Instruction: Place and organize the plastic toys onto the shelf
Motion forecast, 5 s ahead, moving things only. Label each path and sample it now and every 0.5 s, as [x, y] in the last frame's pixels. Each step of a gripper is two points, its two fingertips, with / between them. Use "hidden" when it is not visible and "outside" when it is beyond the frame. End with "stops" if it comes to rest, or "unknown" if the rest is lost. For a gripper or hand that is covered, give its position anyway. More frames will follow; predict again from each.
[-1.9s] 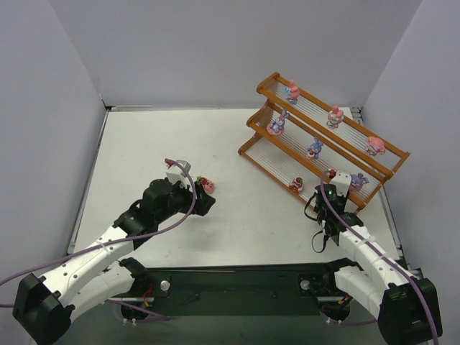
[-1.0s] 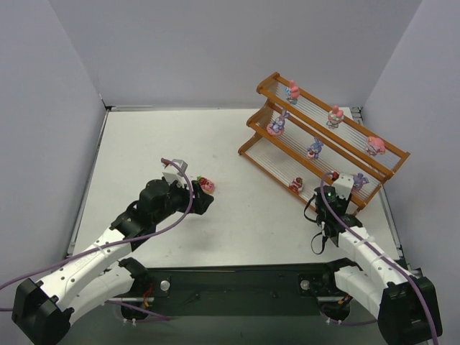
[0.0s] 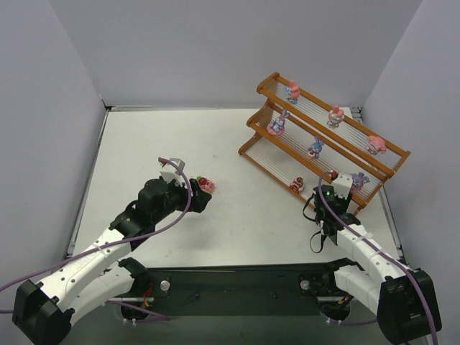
pink strawberry cake toy: [206, 185] [206, 185] [206, 185] [206, 185] [206, 185] [206, 184] [206, 183] [223, 177] [246, 154] [249, 152] hidden
robot's left gripper: [191, 191]/[211, 195] [191, 191]/[211, 195] [190, 191]/[211, 195] [178, 188]/[200, 190] [160, 179]/[184, 177] [157, 182]/[181, 180] [155, 182]/[179, 179] stops
robot's right gripper: [326, 205]/[335, 208] [327, 203]/[338, 207] [317, 199]/[329, 202] [270, 185]/[280, 183] [209, 184]/[216, 178] [190, 186]/[201, 178] [198, 181]/[202, 178] [217, 173]/[221, 170] [255, 150]/[259, 148] [257, 151]/[262, 149] [258, 155]/[262, 153]

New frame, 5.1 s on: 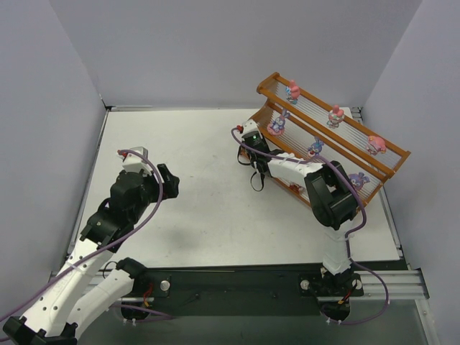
robot's right gripper: [258, 155]/[262, 153] [257, 155]/[263, 153] [256, 156]/[264, 153] [255, 157]/[264, 153] [256, 158]/[263, 155] [296, 191]/[296, 191] [313, 195]/[313, 195] [322, 205]/[322, 205] [330, 208]/[330, 208] [335, 212]/[335, 212] [335, 213]/[335, 213]

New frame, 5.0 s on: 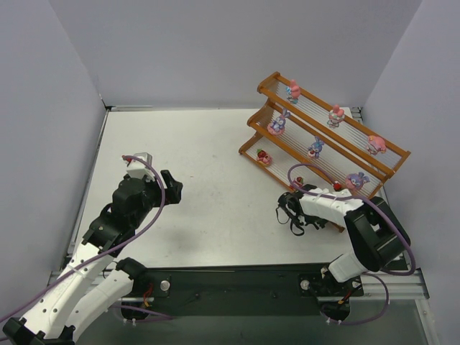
robot's right gripper: [335, 213]/[335, 213] [334, 215]/[334, 215] [330, 213]/[330, 213] [325, 210]/[325, 210] [321, 207]/[321, 207] [322, 206]/[322, 206] [325, 208]/[325, 208] [325, 210]/[325, 210] [329, 214]/[329, 214] [332, 217]/[332, 217] [334, 219]/[334, 219]

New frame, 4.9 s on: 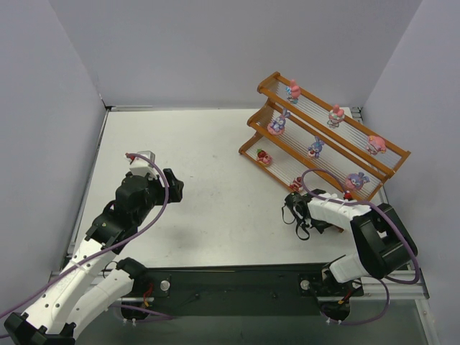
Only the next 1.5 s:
robot's left gripper: [158, 184]/[182, 183] [158, 184]/[182, 182] [158, 180]/[183, 180] [160, 174]/[185, 176]
robot's right gripper: [334, 219]/[334, 219] [327, 215]/[327, 215] [306, 186]/[316, 200] [320, 149]/[341, 162]

